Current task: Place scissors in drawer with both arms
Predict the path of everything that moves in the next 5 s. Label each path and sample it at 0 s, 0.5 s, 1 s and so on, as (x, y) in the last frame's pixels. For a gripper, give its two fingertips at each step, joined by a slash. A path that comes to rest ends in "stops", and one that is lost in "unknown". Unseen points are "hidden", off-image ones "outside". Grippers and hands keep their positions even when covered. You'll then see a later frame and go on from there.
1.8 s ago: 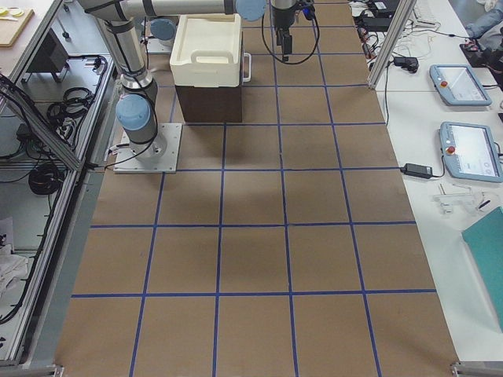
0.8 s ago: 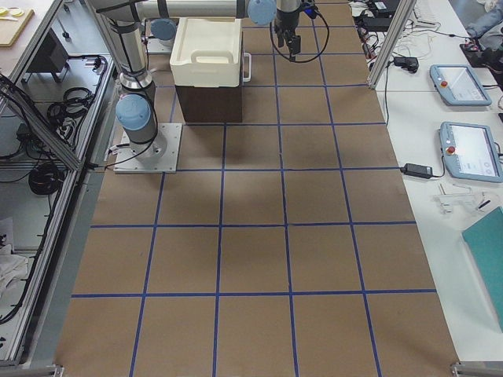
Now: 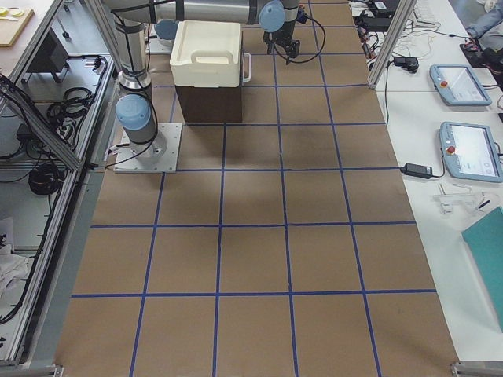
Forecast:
robot's left gripper: outside outside outside/(275, 2) (293, 2)/(279, 5) (299, 6)/(284, 9) (302, 9)/(288, 11) (303, 11)/(289, 13) (302, 13)/(289, 14) (299, 14)/(290, 15) (297, 14)/(292, 15) (296, 13)/(295, 13)
robot's right gripper: (270, 55)/(287, 64) (270, 60)/(288, 68) (265, 61)/(285, 67) (259, 60)/(278, 66) (265, 59)/(285, 63) (257, 59)/(276, 64) (256, 58)/(274, 65) (252, 61)/(270, 68) (250, 63)/(267, 70) (247, 64)/(264, 71) (246, 64)/(263, 71)

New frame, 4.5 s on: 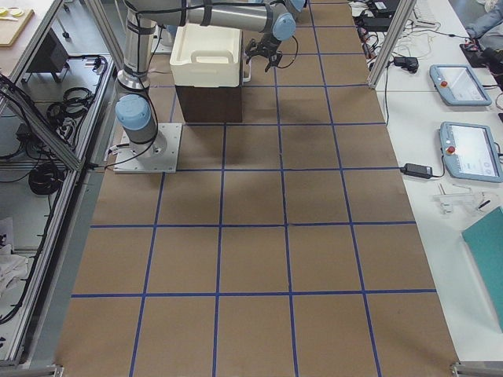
robot's right gripper: (247, 64)/(265, 71) (246, 64)/(263, 71) (245, 64)/(263, 72) (245, 66)/(262, 73) (244, 67)/(261, 74) (246, 67)/(263, 74) (247, 68)/(264, 74) (247, 68)/(264, 75) (250, 68)/(267, 74) (253, 68)/(270, 73) (259, 67)/(277, 71)

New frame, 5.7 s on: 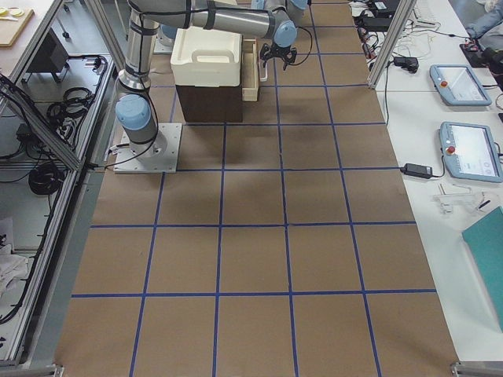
wooden drawer with white handle: (240, 71) (247, 72) (254, 72) (258, 73) (262, 73) stops
robot's left gripper: (298, 12)/(298, 12) (298, 11)/(298, 11) (297, 12)/(297, 12) (297, 12)/(297, 12) (297, 12)/(297, 12) (298, 13)/(298, 13) (299, 14)/(299, 14) (301, 13)/(301, 13) (303, 18)/(303, 18) (299, 27)/(299, 27) (289, 38)/(289, 38)
robot's right gripper: (264, 67)/(283, 69) (271, 68)/(289, 70) (278, 69)/(297, 71) (284, 70)/(303, 71) (288, 70)/(307, 71) (289, 69)/(308, 70) (288, 63)/(308, 64) (281, 51)/(303, 53) (266, 43)/(289, 48) (261, 41)/(281, 51) (261, 37)/(276, 51)

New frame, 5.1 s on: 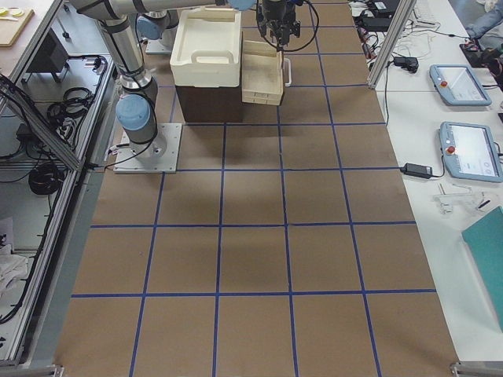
orange-handled scissors: (280, 42) (272, 47) (266, 54) (265, 64) (268, 66) stops
robot's left gripper: (285, 43)/(285, 43) (274, 54)/(274, 54) (264, 61)/(264, 61) (272, 59)/(260, 58) (280, 43)/(260, 44) (289, 21)/(271, 26) outside/(283, 5) outside outside outside outside

